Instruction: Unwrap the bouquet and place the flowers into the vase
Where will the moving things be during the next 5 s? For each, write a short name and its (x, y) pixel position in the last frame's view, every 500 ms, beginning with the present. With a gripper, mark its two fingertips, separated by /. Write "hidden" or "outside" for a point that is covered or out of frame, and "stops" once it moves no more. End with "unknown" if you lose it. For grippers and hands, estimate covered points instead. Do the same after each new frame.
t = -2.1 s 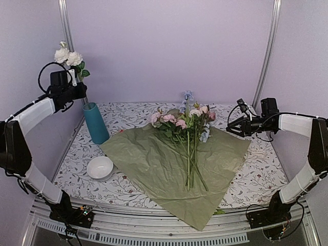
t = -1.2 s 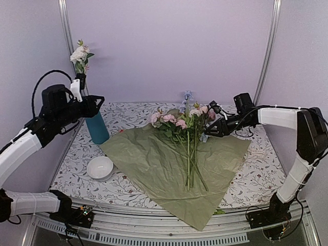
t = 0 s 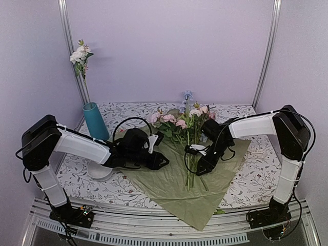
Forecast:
pink rose stem: (173, 136) (172, 131) (170, 123) (168, 109) (167, 106) (168, 102) (159, 83) (113, 55) (71, 39) (55, 36) (61, 53)
robot's left gripper: (164, 161)/(169, 163) (165, 165)/(170, 167) (166, 162)/(172, 164) (174, 128)/(182, 128) (183, 126)/(189, 122) (189, 118)/(190, 117) (184, 114)/(185, 113) (142, 97)/(143, 97) (85, 55)/(86, 54) (65, 60)/(66, 59) (73, 69)/(73, 69)
robot's right gripper: (198, 175)/(200, 171) (198, 171)/(199, 171) (205, 153)/(206, 153) (203, 147)/(203, 147) (203, 144)/(204, 144) (204, 146)/(204, 145) (213, 133)/(214, 131) (213, 139)/(214, 136) stops

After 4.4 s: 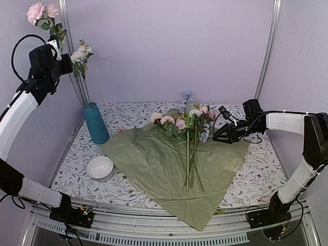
pink rose stem: (54, 34) (60, 50) (66, 67) (71, 80) stops
peach peony stem: (171, 133) (171, 133) (171, 133) (171, 133) (171, 133) (171, 133) (171, 133) (171, 133) (172, 130) (171, 114) (164, 82)
robot's left gripper: (66, 59)/(67, 59) (72, 68)/(72, 67) (81, 89)/(81, 89) (77, 96)/(85, 92) (78, 93)/(86, 90) (133, 103)/(139, 102) (168, 143)/(176, 141) (174, 154)/(180, 151) (182, 154)/(185, 152) (183, 142)/(183, 142) (182, 116)/(182, 116)
robot's right gripper: (213, 139)/(214, 135) (213, 139)/(214, 135) (213, 140)/(214, 136) (214, 141)/(214, 137) (214, 141)/(215, 137) (214, 141)/(215, 137) (214, 141)/(215, 138) (214, 141)/(215, 138) (214, 141)/(215, 138) (213, 141)/(214, 138) (205, 126)/(205, 123)

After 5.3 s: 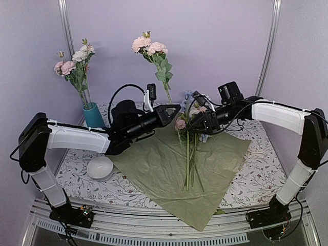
peach peony stem: (159, 70) (153, 65) (153, 67) (152, 70) (141, 65) (93, 42) (67, 28) (62, 41) (57, 44) (61, 43) (65, 63)
robot's left gripper: (180, 107)/(180, 107) (178, 102)/(178, 102) (166, 98)/(172, 97) (165, 94)/(167, 94) (157, 93)/(157, 93) (103, 63)/(104, 63) (75, 42)/(76, 41) (70, 57)/(71, 57) (69, 58)/(70, 57) (71, 57)/(72, 57) (81, 87)/(81, 87)
robot's right gripper: (189, 130)/(188, 127) (176, 134)/(175, 133) (177, 141)/(177, 141) (178, 141)/(178, 141) (196, 137)/(196, 132) (212, 134)/(213, 128) (212, 134)/(214, 127) (212, 133)/(215, 127) (212, 134)/(214, 128) (212, 136)/(214, 130) (211, 137)/(214, 131)

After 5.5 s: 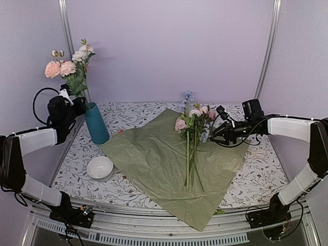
long blue flower stem: (188, 131) (188, 131) (188, 131) (188, 131) (186, 116) (184, 100) (183, 84) (179, 78) (176, 74) (175, 76) (175, 78)
robot's left gripper: (79, 101)/(85, 98) (83, 103)/(90, 100) (153, 114)/(160, 114) (180, 144)/(186, 142) (187, 150)/(191, 148) (187, 147)/(188, 147) (191, 115)/(191, 115) (192, 106)/(192, 106) (182, 97)/(187, 95) (178, 83)/(181, 82) (181, 86)/(181, 86)
robot's right gripper: (211, 139)/(213, 134) (210, 140)/(212, 134) (210, 139)/(212, 134) (210, 140)/(213, 134) (211, 140)/(213, 134) (211, 133)/(213, 128) (206, 124)/(208, 119) (193, 134)/(192, 132) (194, 140)/(194, 139) (193, 143)/(193, 143) (200, 142)/(199, 138)

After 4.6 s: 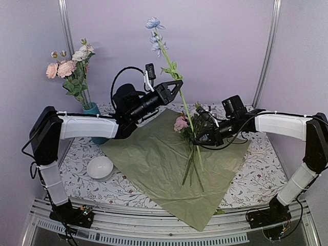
long blue flower stem: (175, 76) (175, 78) (123, 48) (95, 37) (79, 35) (82, 47) (84, 59) (82, 66) (76, 66) stops
robot's left gripper: (178, 83)/(181, 82) (180, 85)/(180, 85) (125, 46)/(126, 46) (85, 28)/(85, 28) (75, 32)/(76, 32) (84, 58)/(85, 58) (87, 70)/(88, 70) (85, 78)/(89, 78) (74, 79)/(84, 77) (73, 88)/(85, 85) (79, 103)/(88, 101)
robot's right gripper: (193, 143)/(193, 143) (202, 141)/(202, 136) (213, 139)/(214, 134) (214, 141)/(215, 134) (214, 141)/(216, 134) (214, 142)/(216, 135) (213, 144)/(216, 137) stops

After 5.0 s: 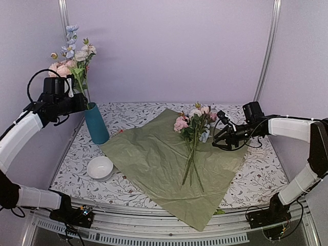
long blue flower stem: (77, 68) (79, 68) (80, 68) (82, 68) (86, 67) stops
leafy white rose stem: (196, 130) (196, 130) (196, 130) (196, 130) (196, 129) (193, 113) (185, 93) (175, 83) (169, 81) (169, 79) (166, 62)
robot's left gripper: (79, 103)/(88, 101) (145, 115)/(150, 116) (187, 153)/(193, 154) (191, 164)/(197, 165) (199, 164)/(201, 164) (199, 149)/(199, 149) (195, 137)/(195, 137) (195, 124)/(195, 124) (184, 116)/(189, 114) (181, 101)/(182, 100) (179, 97)/(179, 97)
robot's right gripper: (213, 144)/(215, 138) (214, 142)/(218, 136) (219, 137)/(223, 132) (219, 137)/(223, 132) (219, 137)/(222, 132) (219, 124)/(222, 120) (210, 128)/(210, 127) (197, 140)/(196, 139) (197, 146)/(197, 146) (195, 148)/(195, 148) (210, 136)/(209, 131)

